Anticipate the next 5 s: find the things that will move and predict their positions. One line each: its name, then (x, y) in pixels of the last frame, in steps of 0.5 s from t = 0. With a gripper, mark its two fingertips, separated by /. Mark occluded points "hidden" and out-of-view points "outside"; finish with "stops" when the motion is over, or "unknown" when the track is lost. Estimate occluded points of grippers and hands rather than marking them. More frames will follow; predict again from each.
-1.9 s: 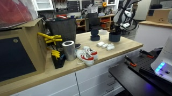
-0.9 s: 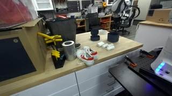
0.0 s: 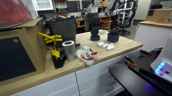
gripper: (115, 28)/(117, 30) (116, 29)/(117, 31) (115, 32)/(117, 34) (114, 32)/(116, 33) (113, 34)/(116, 35) (113, 34)/(117, 35) (113, 35)/(116, 36) (112, 36)/(116, 37) (112, 38)/(115, 39) (113, 39)/(114, 40) (114, 40)/(114, 40)

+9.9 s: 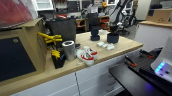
small white block: hidden hidden hidden hidden (110, 33) (108, 32) (107, 37) (106, 42) stops
gripper: (113, 37)/(113, 40) (112, 38)/(112, 40) (112, 39)/(113, 40) (112, 39)/(113, 40) (113, 34)/(113, 35) (111, 31)/(111, 32) (108, 36)/(109, 37) (108, 42)/(109, 42) (107, 42)/(109, 43) (107, 36)/(112, 37) (109, 30)/(112, 32)

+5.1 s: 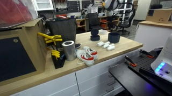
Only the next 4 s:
gripper: (109, 30)/(111, 31) (111, 28)/(110, 30) (112, 28)/(108, 29) (111, 30)/(106, 30) (110, 29)/(105, 29) (109, 28)/(105, 28) (108, 29)/(103, 30) (111, 27)/(105, 29) (114, 25)/(108, 27)

